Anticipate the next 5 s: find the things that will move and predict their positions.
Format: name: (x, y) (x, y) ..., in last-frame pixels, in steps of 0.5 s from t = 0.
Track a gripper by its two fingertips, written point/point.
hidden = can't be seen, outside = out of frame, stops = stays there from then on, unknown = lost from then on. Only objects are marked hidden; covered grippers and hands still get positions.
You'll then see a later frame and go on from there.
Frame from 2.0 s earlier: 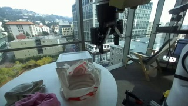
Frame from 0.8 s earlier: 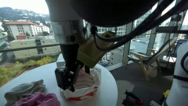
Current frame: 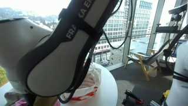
gripper: (54, 101)/outside outside outside (43, 103)/outside (45, 99)/outside (44, 102)/outside (32, 102)/(29, 104) (31, 78)/(28, 80) (44, 61)/(42, 63) (44, 81)/(37, 87) (39, 94)/outside

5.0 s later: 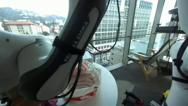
magenta cloth: (38, 102) (38, 103) (38, 103) (38, 103) (38, 103) (38, 103) (35, 100) (30, 90) (36, 63) (47, 31) (58, 12)
pale peach cloth: hidden hidden hidden hidden hidden hidden hidden (32, 98) (39, 79) (51, 52) (64, 35)
gripper: (39, 94)/outside (37, 102)/outside (34, 101)/outside (42, 99)/outside (39, 103)/outside (35, 105)/outside (29, 93)/(27, 95) (28, 75)/(26, 76) (33, 51)/(30, 52) (47, 16)/(45, 16) outside

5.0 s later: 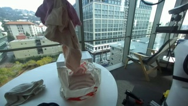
magenta cloth: (58, 12) (66, 24) (75, 43) (84, 46) (87, 62) (93, 71) (95, 73) (95, 71) (89, 75) (86, 77) (87, 80)
pale peach cloth: (64, 35) (73, 47) (80, 61) (85, 65) (87, 80) (90, 86) (91, 88) (91, 87) (89, 90) (86, 92) (86, 94)
white and red plastic bag: (80, 81) (80, 81) (80, 81) (80, 81) (81, 83) (82, 84) (82, 85) (82, 85) (82, 85) (81, 86) (81, 87)
gripper: outside (67, 11)/(66, 11) (77, 26)/(75, 26) (86, 29)/(84, 30) (84, 49)/(83, 50) (91, 56)/(90, 57) (92, 59)/(91, 60) (92, 57)/(91, 59) (80, 64)/(79, 66) (71, 69)/(70, 70) (76, 76)/(75, 77)

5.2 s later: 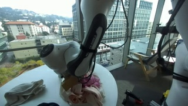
magenta cloth: (88, 81) (88, 82) (87, 82) (85, 82) (85, 83) stops
pale peach cloth: (85, 94) (85, 95) (86, 95) (86, 95) (86, 95) (86, 95) (86, 95) (86, 95) (85, 95) (81, 93) (76, 90)
white and red plastic bag: (81, 87) (81, 87) (81, 87) (81, 87) (81, 87) (81, 87) (81, 87) (81, 87) (81, 87) (79, 87) (76, 88)
gripper: (76, 80)/(75, 81) (79, 85)/(76, 88) (78, 69)/(69, 76) (89, 70)/(79, 81) (96, 84)/(90, 98) (98, 85)/(94, 99) (98, 87)/(95, 100) (95, 92)/(93, 101) (93, 96)/(92, 97) (87, 90)/(87, 92) (80, 80)/(80, 81)

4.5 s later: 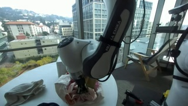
pale peach cloth: (81, 93) (76, 90) stops
white and red plastic bag: (79, 87) (76, 88) stops
gripper: (87, 90)/(86, 91) (80, 80)/(79, 81) (78, 85)/(77, 86) (79, 86)/(77, 89) (80, 77)/(73, 86) (85, 84)/(75, 95) (82, 95)/outside (82, 100)/outside (82, 99)/outside (79, 98)/outside (76, 99)/outside

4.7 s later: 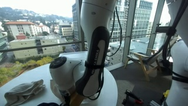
gripper: (78, 98)/outside (75, 101)/outside (75, 101)/(74, 102) (76, 97)/(75, 98) (71, 86)/(70, 87) (70, 89)/(68, 89) (67, 103)/outside outside outside outside outside

